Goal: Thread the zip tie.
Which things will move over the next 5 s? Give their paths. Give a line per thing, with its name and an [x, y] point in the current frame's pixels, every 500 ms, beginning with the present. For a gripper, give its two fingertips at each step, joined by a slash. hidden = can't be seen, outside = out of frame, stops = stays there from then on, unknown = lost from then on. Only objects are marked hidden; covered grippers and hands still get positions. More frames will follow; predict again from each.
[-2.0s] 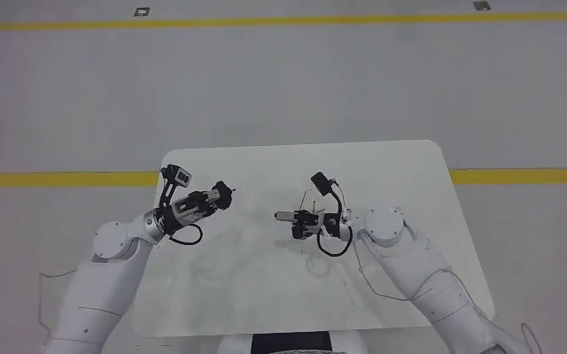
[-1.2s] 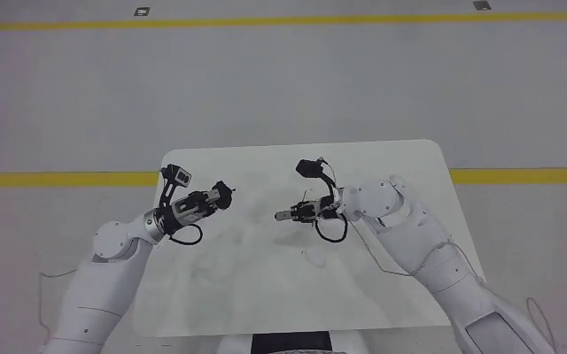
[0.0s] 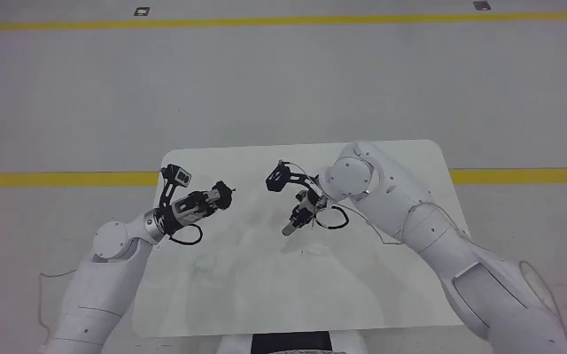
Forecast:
black zip tie: [314, 214] [314, 214] [314, 214] [314, 214] [314, 214] [314, 215] [312, 218] [310, 222] stops
robot's right gripper: [283, 236]/[304, 202] [284, 239]/[304, 202] [289, 250]/[305, 208] [294, 241]/[310, 200] [301, 230]/[316, 193] [308, 221]/[313, 208] [305, 225]/[309, 213] [300, 233]/[305, 221] [300, 232]/[304, 222] [302, 230]/[305, 223] [304, 226]/[304, 226]

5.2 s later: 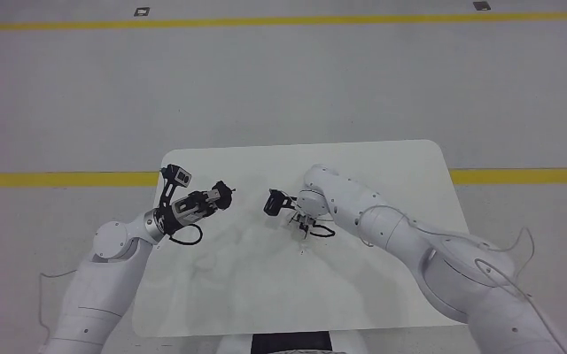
black zip tie: [304, 222] [304, 222] [304, 223] [303, 224] [302, 225] [302, 225] [300, 219] [295, 204] [285, 198] [283, 185] [280, 178]
black zip tie: [223, 193] [223, 193] [223, 193] [223, 193] [223, 193] [223, 193] [223, 193] [223, 193] [225, 195] [228, 204] [232, 211]
robot's left gripper: [230, 190]/[230, 190] [230, 190]/[230, 190] [230, 190]/[230, 190] [230, 190]/[230, 190] [230, 190]/[230, 190] [230, 190]/[230, 190] [230, 190]/[230, 190] [230, 190]/[230, 190] [230, 190]/[230, 190] [236, 206]/[236, 205] [238, 208]/[238, 208]
robot's right gripper: [305, 224]/[305, 224] [307, 225]/[307, 224] [301, 233]/[306, 218] [300, 231]/[304, 221] [301, 231]/[304, 223] [303, 226]/[303, 226] [306, 225]/[306, 224] [296, 206]/[297, 205] [288, 206]/[288, 206] [284, 178]/[284, 177] [281, 178]/[281, 178]

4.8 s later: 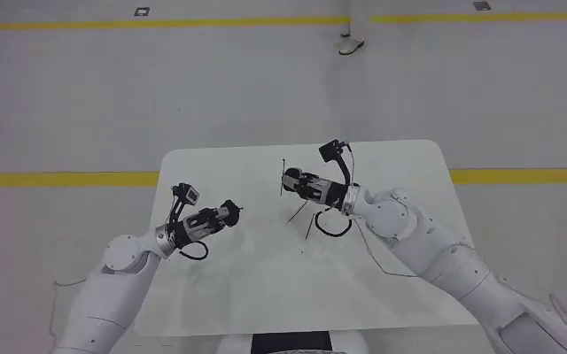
black zip tie: [283, 177] [276, 178] [271, 180] [270, 182] [268, 183] [266, 185] [265, 186] [263, 187] [262, 188] [261, 189] [268, 184]
black zip tie: [230, 212] [236, 210] [241, 209] stops
robot's left gripper: [238, 209]/[238, 209] [243, 209]/[242, 209] [246, 205]/[246, 205] [250, 207]/[250, 207] [249, 206]/[249, 206] [250, 205]/[250, 205] [250, 205]/[250, 205] [250, 205]/[250, 205] [250, 205]/[250, 205] [250, 205]/[250, 205] [248, 201]/[248, 201]
robot's right gripper: [282, 178]/[282, 177] [277, 178]/[278, 178] [269, 181]/[270, 181] [268, 185]/[268, 185] [267, 184]/[267, 184] [266, 184]/[266, 184] [264, 185]/[265, 185] [262, 185]/[262, 185] [261, 188]/[261, 187] [261, 189]/[261, 189] [267, 184]/[268, 184]

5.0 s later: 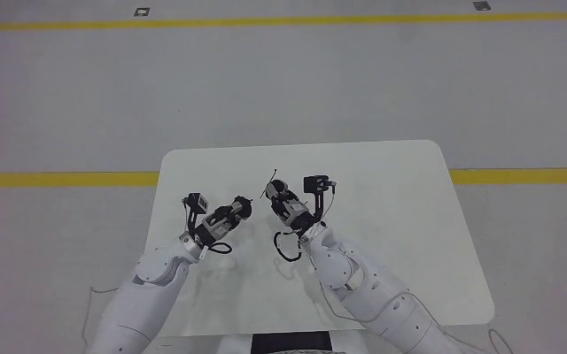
black zip tie: [268, 184] [268, 184] [268, 184] [268, 184] [268, 184] [268, 184] [268, 184] [261, 180] [245, 168] stops
black zip tie: [243, 206] [229, 182] [229, 180] [228, 179] [228, 177] [226, 179] [224, 183] stops
robot's left gripper: [248, 201]/[248, 201] [235, 177]/[234, 177] [235, 177]/[234, 177] [235, 177]/[234, 177] [235, 172]/[235, 172] [233, 175]/[233, 175] stops
robot's right gripper: [267, 184]/[268, 184] [267, 184]/[268, 184] [267, 184]/[268, 184] [267, 184]/[268, 184] [267, 184]/[268, 184] [267, 184]/[268, 184] [267, 184]/[268, 184] [267, 183]/[268, 183] [241, 168]/[241, 168] [241, 163]/[242, 163] [243, 164]/[243, 164]

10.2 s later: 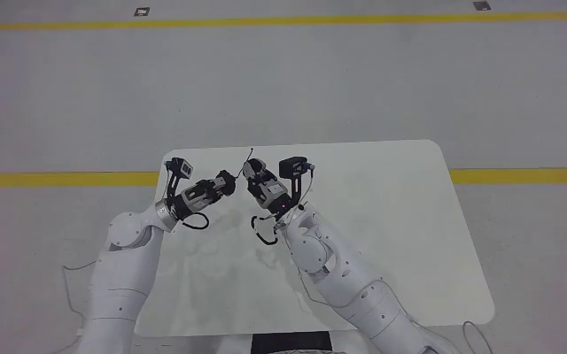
black zip tie: [245, 163] [245, 164] [243, 164] [242, 166] [239, 169] [237, 172] [239, 172] [240, 173] [235, 169] [226, 161] [218, 154]
black zip tie: [226, 181] [225, 181] [226, 179] [227, 178] [226, 177] [226, 177] [227, 178] [228, 178] [224, 176] [218, 173] [212, 170]
robot's left gripper: [233, 178]/[233, 178] [233, 176]/[233, 176] [234, 174]/[234, 174] [235, 174]/[235, 174] [234, 173]/[234, 173] [234, 173]/[233, 173] [234, 174]/[234, 173] [235, 174]/[235, 174] [233, 173]/[233, 173] [222, 164]/[221, 164] [218, 164]/[218, 163]
robot's right gripper: [245, 162]/[245, 162] [244, 163]/[245, 163] [242, 165]/[243, 165] [242, 165]/[243, 165] [240, 166]/[241, 166] [229, 168]/[255, 159] [242, 161]/[242, 160] [241, 164]/[241, 163] [241, 165]/[242, 165] [234, 184]/[274, 160] [229, 194]/[273, 159]

